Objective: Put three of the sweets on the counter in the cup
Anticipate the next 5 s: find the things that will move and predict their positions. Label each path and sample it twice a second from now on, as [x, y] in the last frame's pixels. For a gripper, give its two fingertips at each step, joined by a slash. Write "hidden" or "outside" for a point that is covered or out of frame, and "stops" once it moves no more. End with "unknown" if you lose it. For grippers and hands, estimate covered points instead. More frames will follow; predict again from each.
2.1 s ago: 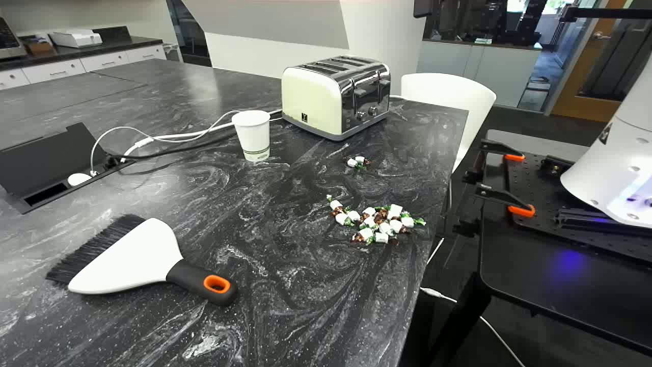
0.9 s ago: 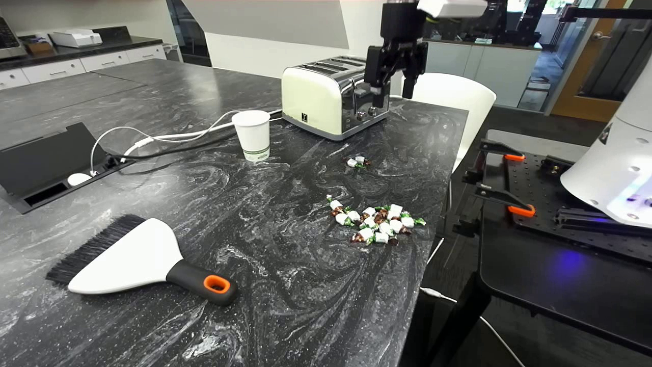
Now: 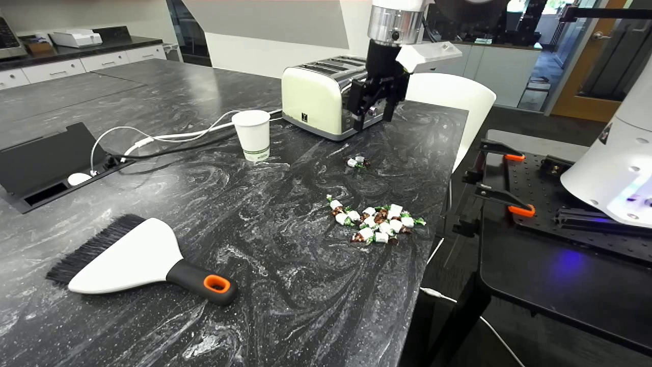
white sweet with green ends: [352, 163] [352, 163] [352, 163] [352, 163] [350, 163] [341, 156] [313, 119] [278, 87] [257, 97] [250, 104] [248, 105]
white sweet with green ends: [361, 160] [361, 160] [361, 160] [359, 160] [353, 159] [343, 153] [315, 116] [279, 85] [260, 95] [252, 102] [250, 103]
gripper: [385, 120]/[359, 129] [375, 132]/[353, 143] [368, 141]/[346, 154] [363, 153]/[345, 166] [354, 158]/[344, 165] [345, 155]/[338, 159] [318, 120]/[311, 123] [277, 80]/[268, 82] [259, 95]/[251, 98] [253, 102]/[245, 105] [251, 104]/[242, 106]

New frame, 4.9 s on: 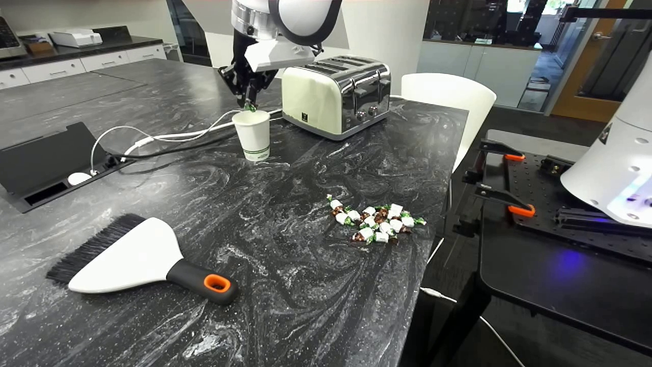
white sweet with green ends: [335, 205] [335, 205] [335, 205] [335, 205] [335, 205] [335, 205] [335, 205] [335, 205] [335, 205] hidden [315, 192]
white sweet with green ends: [342, 218] [342, 218] [342, 218] [342, 218] [342, 218] [342, 218] [342, 218] [342, 218] [343, 218] [343, 215] [336, 200]
gripper: [250, 103]/[241, 105] [260, 106]/[243, 110] [263, 95]/[230, 103] [282, 79]/[251, 89] [347, 121]/[323, 139] [364, 136]/[342, 156] [366, 156]/[345, 178] [358, 174]/[336, 197] [351, 186]/[331, 209] [341, 206]/[333, 215] [324, 199]/[324, 200]

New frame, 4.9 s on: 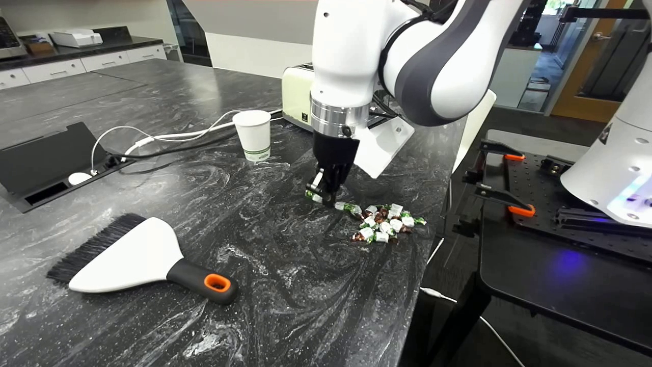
white sweet with green ends: [318, 198] [295, 154] [271, 110] [256, 98] [246, 107] [240, 111] hidden hidden hidden hidden hidden
white sweet with green ends: [339, 206] [315, 163] [290, 120] [273, 107] [261, 113] [255, 116] hidden hidden hidden hidden hidden
gripper: [328, 204]/[328, 205] [290, 132]/[289, 132] [271, 94]/[271, 95] [265, 104]/[265, 105] [250, 107]/[249, 107] [249, 108]/[240, 116] [248, 99]/[224, 117] [296, 110]/[268, 133] [373, 158]/[348, 183] [389, 181]/[365, 203] [388, 190]/[365, 212]

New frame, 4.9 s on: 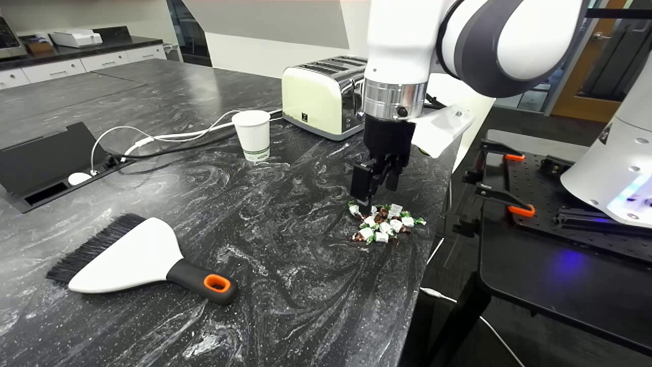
white sweet with green ends: [356, 210] [356, 210] [356, 210] [352, 211] [328, 175] [296, 125] [284, 117] [271, 110] [256, 108] hidden hidden
gripper: [388, 189]/[365, 211] [378, 191]/[357, 213] [367, 199]/[350, 217] [355, 210]/[349, 216] [336, 184]/[330, 189] [300, 121]/[293, 125] [288, 103]/[280, 107] [274, 108]/[266, 112] [255, 105]/[248, 108] [256, 101]/[233, 109] [261, 81]/[229, 92]

